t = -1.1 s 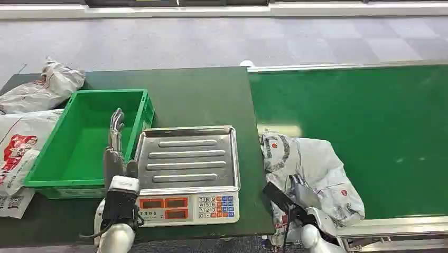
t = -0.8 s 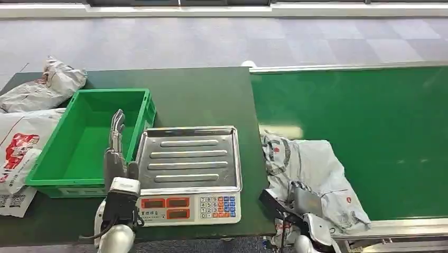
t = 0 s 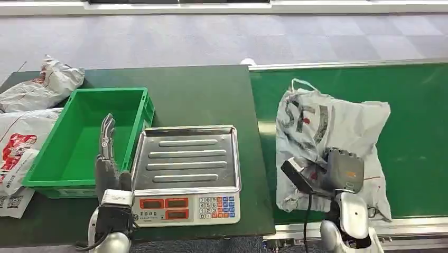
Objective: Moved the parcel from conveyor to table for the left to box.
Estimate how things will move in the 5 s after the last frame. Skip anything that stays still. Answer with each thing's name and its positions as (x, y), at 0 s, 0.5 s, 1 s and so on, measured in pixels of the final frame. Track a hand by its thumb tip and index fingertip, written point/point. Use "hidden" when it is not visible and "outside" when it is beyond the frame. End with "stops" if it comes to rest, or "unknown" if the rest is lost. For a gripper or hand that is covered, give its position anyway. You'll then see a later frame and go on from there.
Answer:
grey plastic parcel bag: (330, 152) (281, 94) (179, 127) (174, 138) (186, 160) (191, 159) (194, 155) stops
left robot hand: (126, 172)/(109, 115) (124, 178)/(109, 119) (118, 187)/(84, 121) (95, 186)/(62, 127) (87, 185)/(51, 130) (84, 188)/(43, 130) (99, 184)/(60, 127) (141, 163)/(125, 114) (182, 142)/(189, 101) (183, 149)/(192, 117) (184, 155)/(195, 133)
right robot hand: (318, 162)/(328, 149) (267, 100)/(271, 78) (174, 113)/(176, 94) (161, 128)/(160, 110) (171, 142)/(165, 123) (175, 133)/(173, 102) (203, 130)/(209, 91) (274, 164)/(286, 119) (345, 197)/(363, 147) (354, 192)/(375, 145) (363, 187)/(386, 144)

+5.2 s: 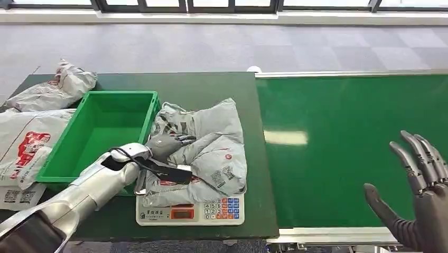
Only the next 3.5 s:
grey plastic parcel bag: (196, 154) (187, 157) (174, 154) (120, 99) (91, 74) (93, 101) (87, 127) (81, 133)
left robot hand: (184, 158)/(196, 139) (176, 161)/(183, 145) (161, 158)/(167, 138) (107, 106)/(105, 81) (81, 85)/(75, 58) (91, 115)/(86, 94) (90, 142)/(85, 125) (86, 148)/(80, 131)
right robot hand: (366, 185)/(391, 143) (365, 187)/(390, 147) (365, 201)/(390, 161) (364, 205)/(393, 166) (363, 208)/(394, 170) (361, 208)/(391, 170) (359, 209)/(388, 171) (358, 213)/(386, 175)

